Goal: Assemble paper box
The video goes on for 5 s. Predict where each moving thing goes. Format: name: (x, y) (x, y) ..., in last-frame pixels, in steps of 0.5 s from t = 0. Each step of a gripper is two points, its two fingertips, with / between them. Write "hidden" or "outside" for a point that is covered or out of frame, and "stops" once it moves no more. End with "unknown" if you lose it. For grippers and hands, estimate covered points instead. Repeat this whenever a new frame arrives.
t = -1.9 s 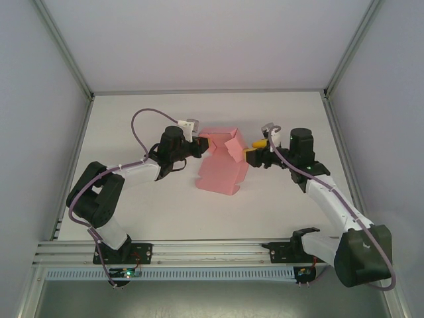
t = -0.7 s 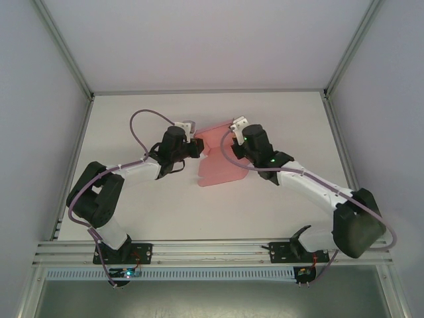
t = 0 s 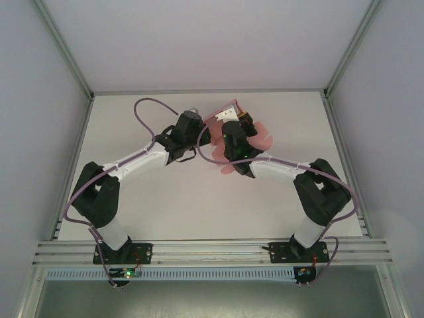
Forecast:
pink paper box: (237, 137) (233, 140) (224, 151) (213, 159) (197, 162) (196, 161) (200, 165) stops
robot's left gripper: (206, 132)/(207, 132) (203, 137)/(204, 137) (198, 139)/(199, 139) (198, 138)/(200, 138) (203, 129)/(204, 130) (220, 158)/(219, 159) (226, 161)/(221, 167) (231, 131)/(226, 156) (158, 125)/(184, 134) (150, 150)/(174, 152) (156, 158)/(179, 161)
robot's right gripper: (247, 112)/(247, 112) (240, 116)/(242, 116) (229, 124)/(244, 116) (250, 124)/(272, 118) (265, 138)/(288, 134) (266, 142)/(289, 138) (268, 142)/(291, 139) (264, 144)/(285, 141) (232, 143)/(241, 123) (214, 141)/(209, 122) (212, 151)/(209, 135)

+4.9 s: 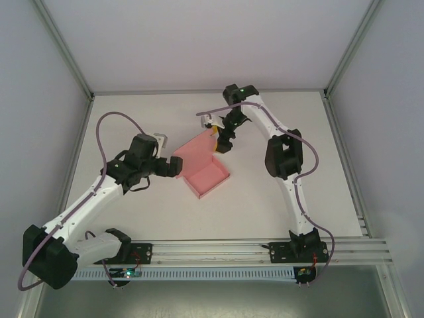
pink paper box: (201, 164) (201, 164) (201, 165) (202, 162) (203, 159) (205, 154) (207, 144) (209, 140) (208, 147) (206, 156) (206, 157)
robot's left gripper: (155, 157)/(179, 160) (165, 159)/(187, 165) (168, 158)/(189, 165) (167, 149)/(188, 156) (175, 141)/(186, 146) (183, 144)/(183, 144) (191, 138)/(191, 138) (194, 133)/(195, 133) (195, 140)/(195, 140) (190, 158)/(197, 158) (173, 152)/(195, 149)
robot's right gripper: (214, 151)/(210, 135) (213, 149)/(211, 139) (214, 148)/(214, 147) (224, 147)/(224, 147) (226, 148)/(226, 148) (228, 148)/(228, 148) (227, 135)/(228, 135) (225, 136)/(225, 136) (226, 144)/(226, 144) (226, 152)/(226, 151) (224, 153)/(224, 153)

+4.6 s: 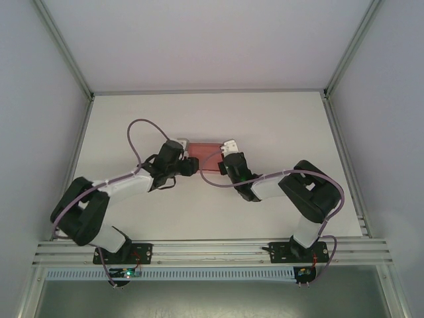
robot's left gripper: (188, 160)/(198, 160) (173, 145)/(194, 139) (187, 150)/(203, 140) (188, 156)/(202, 147) (187, 159)/(201, 151) (187, 160)/(201, 152) (187, 160)/(201, 153) (185, 156)/(200, 150) (189, 155)/(199, 152) (192, 154)/(193, 153) (191, 154)/(191, 154)
robot's right gripper: (225, 152)/(225, 152) (224, 153)/(224, 153) (225, 153)/(225, 153) (220, 162)/(227, 158) (220, 176)/(238, 164) (217, 149)/(237, 148) (219, 154)/(225, 155) (222, 152)/(224, 153) (224, 152)/(225, 152) (225, 147)/(239, 150) (219, 156)/(231, 160)

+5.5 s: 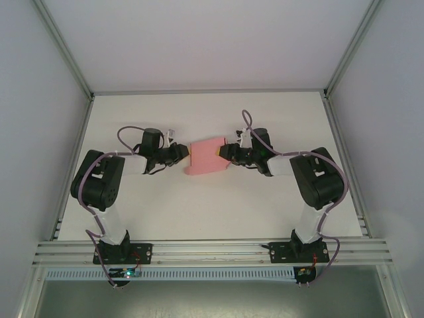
pink paper box: (208, 156) (221, 145) (228, 144) (230, 147) (229, 149) (222, 159) (218, 166) (214, 172) stops
robot's left gripper: (189, 152)/(191, 150) (207, 131)/(221, 152) (210, 145)/(216, 170) (218, 143)/(220, 160) (218, 146)/(220, 156) (212, 156)/(213, 166) (204, 165)/(205, 174) (202, 170)/(203, 179) (203, 169)/(204, 178) stops
robot's right gripper: (216, 152)/(220, 154) (230, 142)/(234, 145) (236, 142)/(239, 147) (238, 144)/(241, 151) (237, 139)/(243, 154) (272, 124)/(287, 134) (245, 146)/(260, 138) (230, 161)/(239, 150) (232, 163)/(239, 153) (233, 161)/(234, 160) (230, 158)/(231, 158)

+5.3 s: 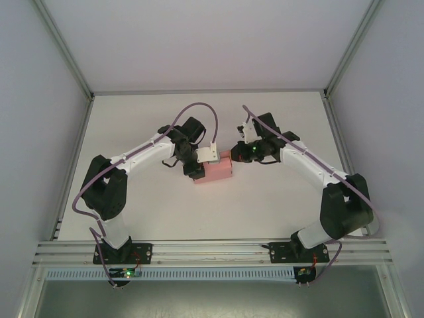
pink paper box: (213, 168) (212, 166) (211, 166) (213, 168) (211, 170) (211, 170) (211, 170) (210, 170) (208, 170) (206, 172) (206, 176)
robot's left gripper: (202, 166)/(204, 174) (202, 162)/(204, 171) (202, 163)/(204, 171) (203, 163)/(205, 172) (202, 161)/(208, 174) (196, 142)/(210, 161) (189, 155)/(197, 162) (187, 161)/(192, 164) (190, 161)/(190, 161) (189, 160)/(189, 160) (188, 164)/(189, 164)
robot's right gripper: (229, 156)/(229, 156) (228, 153)/(228, 153) (228, 156)/(228, 156) (230, 158)/(230, 158) (229, 159)/(229, 159) (230, 159)/(230, 159) (229, 159)/(229, 159) (228, 160)/(228, 160) (228, 163)/(228, 163) (226, 164)/(226, 164) (224, 166)/(225, 166)

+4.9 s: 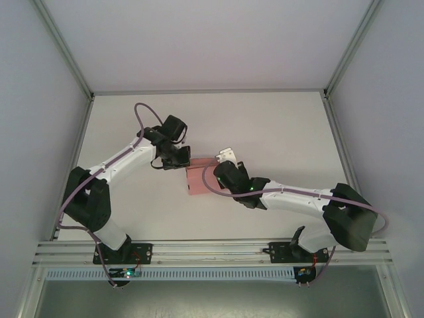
robot's left gripper: (188, 164)/(188, 164) (191, 166)/(192, 166) (192, 172)/(193, 172) (194, 174)/(194, 174) (191, 179)/(200, 180) (174, 175)/(197, 171) (182, 178)/(198, 167) (184, 173)/(200, 162) (182, 174)/(195, 163) (190, 168)/(195, 162) (195, 166)/(200, 163)
robot's right gripper: (224, 166)/(224, 166) (229, 169)/(229, 169) (229, 171)/(229, 171) (230, 173)/(230, 173) (229, 173)/(229, 173) (227, 172)/(228, 172) (226, 172)/(226, 172) (227, 171)/(227, 171) (226, 171)/(226, 171) (226, 172)/(227, 172) (224, 175)/(235, 172)

